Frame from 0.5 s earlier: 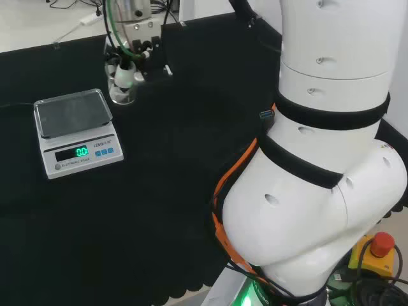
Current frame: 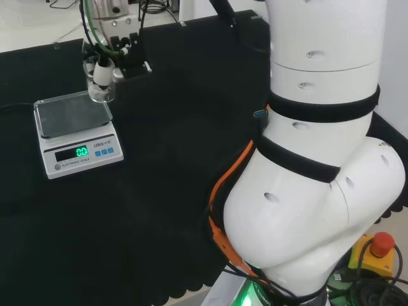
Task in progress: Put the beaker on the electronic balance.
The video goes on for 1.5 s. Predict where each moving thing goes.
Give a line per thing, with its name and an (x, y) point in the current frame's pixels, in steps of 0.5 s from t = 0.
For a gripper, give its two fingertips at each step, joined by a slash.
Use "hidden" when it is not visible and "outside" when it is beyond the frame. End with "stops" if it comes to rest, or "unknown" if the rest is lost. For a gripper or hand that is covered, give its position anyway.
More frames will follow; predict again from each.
clear glass beaker: (99, 78) (84, 73) (81, 87) (78, 100)
robot gripper: (101, 87)/(93, 73) (85, 82)/(77, 68) (81, 94)/(74, 81) (78, 107)/(72, 93)

